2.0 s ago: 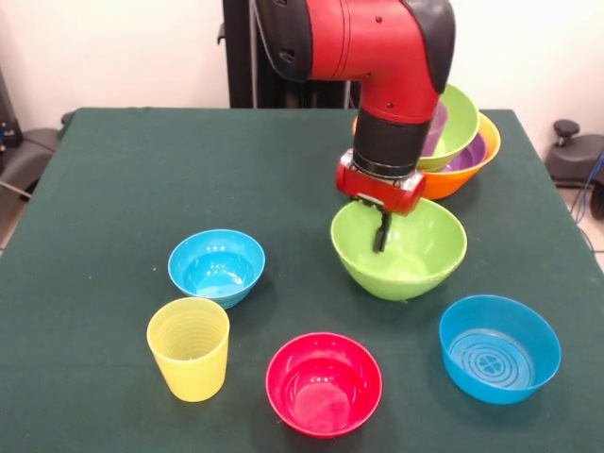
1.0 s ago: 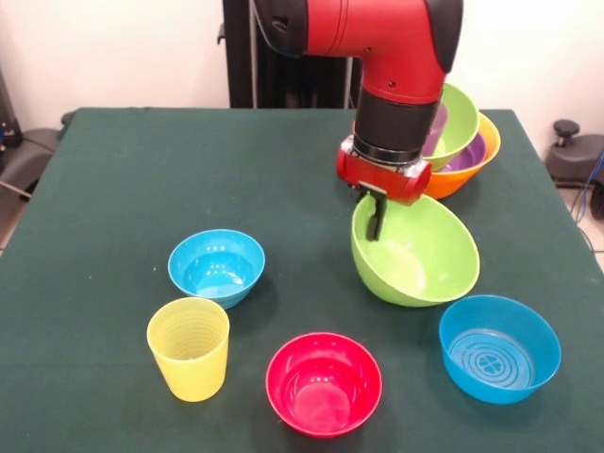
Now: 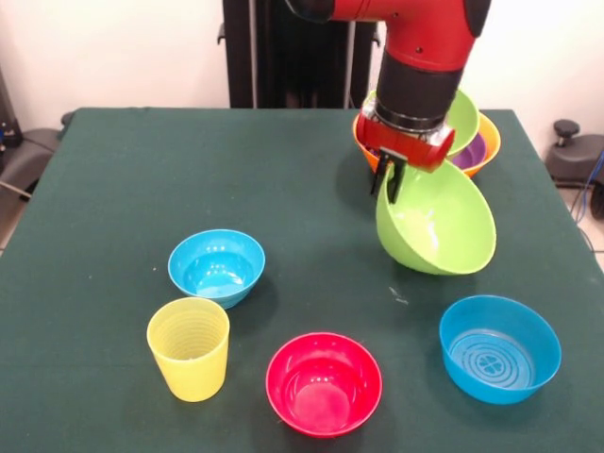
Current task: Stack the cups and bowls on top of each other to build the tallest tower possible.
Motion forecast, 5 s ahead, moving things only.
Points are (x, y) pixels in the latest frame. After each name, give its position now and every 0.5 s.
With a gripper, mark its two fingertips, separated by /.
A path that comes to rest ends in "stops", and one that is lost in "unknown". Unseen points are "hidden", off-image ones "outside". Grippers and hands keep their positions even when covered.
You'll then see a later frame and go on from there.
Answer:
green bowl: (435, 216) (435, 182) (434, 142) (432, 104) (428, 87) (425, 83) (425, 82) (436, 70) (472, 46) (484, 43) (472, 49)
gripper: (382, 203)/(382, 203) (388, 165)/(388, 165) (380, 125)/(380, 125) (381, 88)/(381, 88) (381, 71)/(381, 71) (379, 72)/(379, 72) (377, 73)/(377, 73) (392, 58)/(392, 58) (425, 36)/(425, 36) (438, 34)/(438, 34) (427, 38)/(427, 38)

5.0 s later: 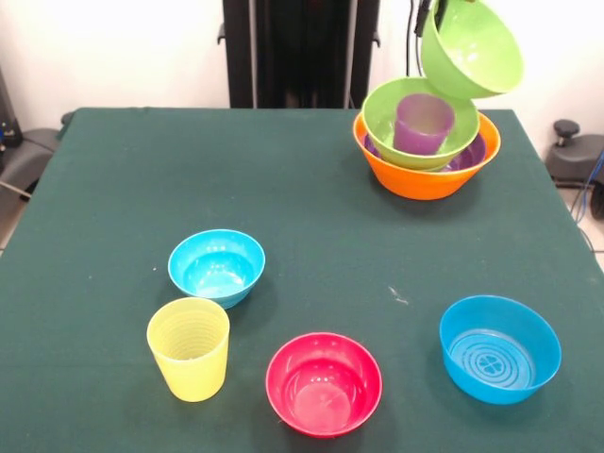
green bowl: (472, 49) (473, 48) (471, 50) (465, 54) (461, 56) (461, 53) (464, 45) (461, 46) (454, 61) (452, 81) (448, 89)
gripper: (427, 38)/(427, 38) (430, 37)/(430, 37) (430, 37)/(430, 37) (421, 44)/(421, 44) (417, 45)/(417, 45) (419, 42)/(419, 42) (422, 28)/(422, 28) (415, 28)/(415, 28) (407, 42)/(407, 42) (405, 67)/(405, 67) (404, 72)/(404, 72)

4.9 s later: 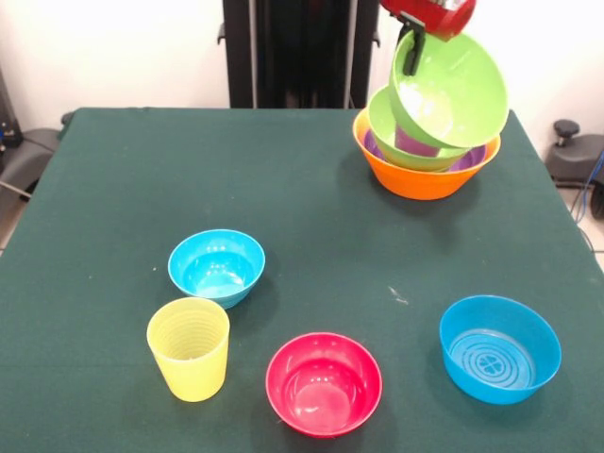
green bowl: (448, 90) (447, 87) (423, 113) (374, 164) (347, 202) stops
gripper: (404, 72)/(404, 72) (401, 70)/(401, 70) (407, 64)/(397, 58) (405, 67)/(380, 52) (403, 66)/(377, 51) (409, 66)/(383, 51) (414, 69)/(388, 54) (410, 87)/(385, 72) (406, 107)/(382, 91) (417, 109)/(392, 94) (423, 118)/(397, 103)

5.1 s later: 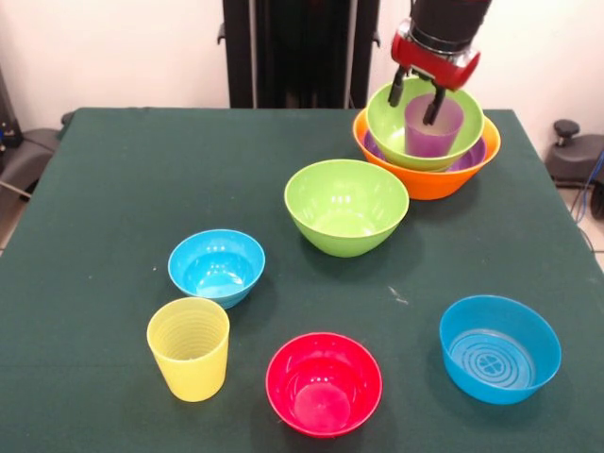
purple cup: (433, 126) (432, 126) (430, 126) (432, 124) (455, 96) (456, 73) (381, 90) (213, 136) (132, 132) (140, 96) (171, 84)
gripper: (424, 122)/(398, 108) (422, 139)/(398, 126) (404, 133)/(403, 132) (402, 134)/(402, 134) (427, 101)/(427, 101) (435, 70)/(435, 70) (351, 97)/(351, 97) (182, 146)/(182, 146) (109, 133)/(109, 133) (132, 92)/(132, 92) (160, 89)/(160, 89)

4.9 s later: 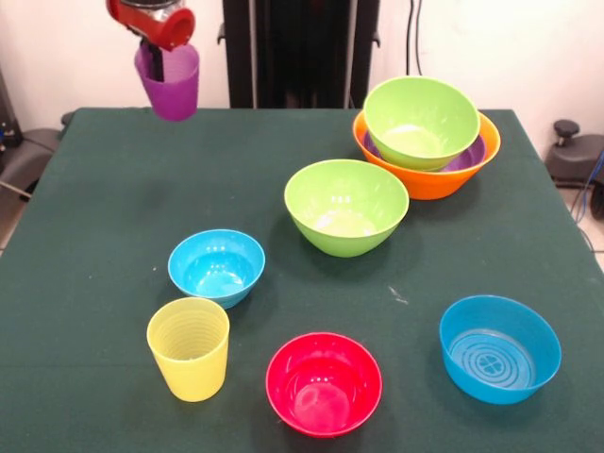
purple cup: (169, 80) (189, 113) (215, 132) (223, 137) stops
gripper: (155, 83)/(155, 83) (173, 116)/(173, 116) (200, 138)/(200, 138) (223, 145)/(201, 137) (225, 146)/(202, 138) (209, 135)/(186, 126) (201, 89)/(178, 79) (210, 38)/(186, 25) (238, 58)/(211, 46) (254, 125)/(225, 113) (228, 185)/(199, 171)

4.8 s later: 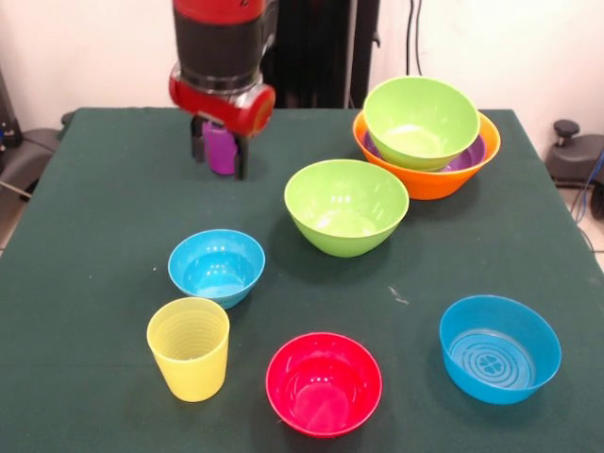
gripper: (238, 173)/(209, 159) (218, 224)/(189, 208) (253, 275)/(222, 258) (261, 309)/(229, 292) (245, 308)/(214, 291) (240, 289)/(209, 272) (240, 285)/(208, 267) (239, 291)/(206, 274) (245, 295)/(213, 279) stops

